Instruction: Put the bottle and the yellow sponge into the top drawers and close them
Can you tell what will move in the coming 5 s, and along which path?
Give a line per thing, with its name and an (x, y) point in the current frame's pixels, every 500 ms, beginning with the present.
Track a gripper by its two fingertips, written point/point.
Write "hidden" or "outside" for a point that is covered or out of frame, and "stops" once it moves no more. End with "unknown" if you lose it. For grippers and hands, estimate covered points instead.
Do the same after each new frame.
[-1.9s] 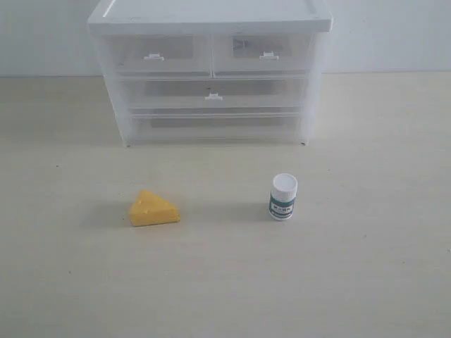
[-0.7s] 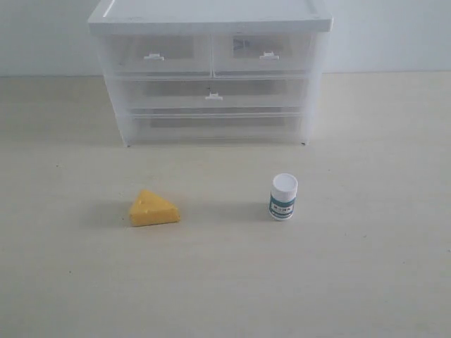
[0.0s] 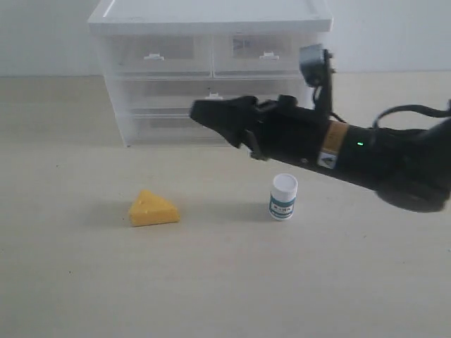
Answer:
yellow wedge sponge: (153, 210) (153, 210) (153, 210) (153, 210) (153, 210) (153, 210) (153, 210) (152, 212) (143, 230) (134, 247) (89, 82)
small clear plastic drawer: (158, 55) (158, 55) (158, 55) (158, 55) (155, 57) (147, 72) (135, 100) stops
robot's right gripper: (192, 106)/(212, 116) (140, 52)/(150, 91) (158, 73)/(158, 75) (143, 55)/(151, 86) (144, 58)/(145, 59) (131, 93)/(132, 94) (96, 163)/(124, 170) (132, 228)/(168, 197) (145, 223)/(168, 195) (143, 257)/(152, 241) (78, 69)/(94, 54)

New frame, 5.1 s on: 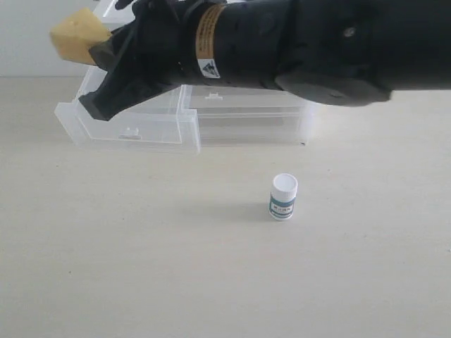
yellow wedge sponge: (83, 38) (140, 96) hidden hidden hidden hidden hidden (168, 52) stops
small clear plastic drawer: (134, 99) (135, 101) (135, 101) (139, 89) (145, 73) (150, 66) (155, 59) (158, 55) stops
robot's right gripper: (95, 57)/(110, 44) (115, 76)/(144, 55) (90, 153)/(91, 152) (137, 125)/(137, 124) (152, 63)/(152, 62) (182, 43)/(182, 42) (287, 22)/(287, 22) (279, 65)/(279, 66) (277, 71)/(280, 79) (262, 57)/(264, 70) (257, 56)/(258, 58)

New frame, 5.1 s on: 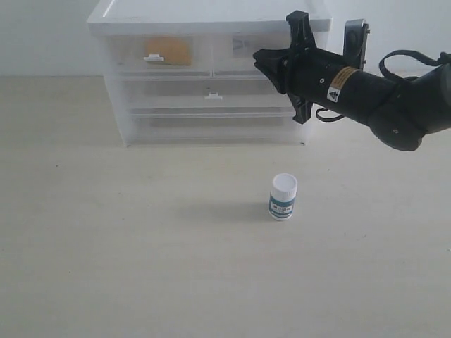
white bottle with teal label: (283, 197) (283, 197) (283, 197) (283, 197) (302, 141) (326, 71) (337, 14) (302, 8) hidden (263, 102) (249, 99)
small clear plastic drawer: (264, 54) (273, 73) (272, 82) (272, 91) stops
robot's right gripper: (257, 55)/(258, 57) (270, 89)/(270, 91) (233, 136)/(252, 151) (287, 195)/(322, 175) (267, 216)/(296, 195) (253, 213)/(264, 194) (345, 5)/outside (284, 33)/outside (286, 81)/(290, 47) (277, 35)/(286, 4) (248, 104)/(248, 104)

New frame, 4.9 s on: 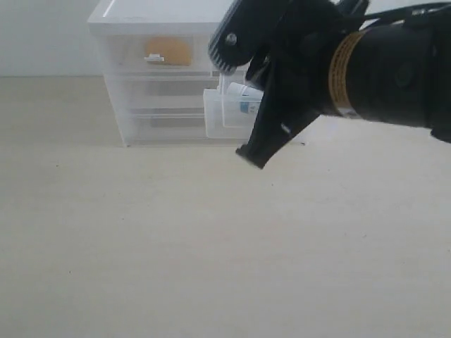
white bottle with teal label: (249, 99) hidden (256, 83) hidden hidden hidden hidden (254, 51) stops
small clear plastic drawer: (271, 93) (271, 93) (275, 82) (271, 72) (268, 63) (265, 55) stops
robot's right gripper: (254, 77)/(254, 77) (261, 143)/(261, 143) (277, 74)/(277, 74) (265, 105)/(265, 105) (259, 76)/(259, 76) (238, 50)/(238, 50) (264, 46)/(264, 46) (315, 101)/(315, 101) (412, 215)/(412, 215) (428, 199)/(428, 199) outside

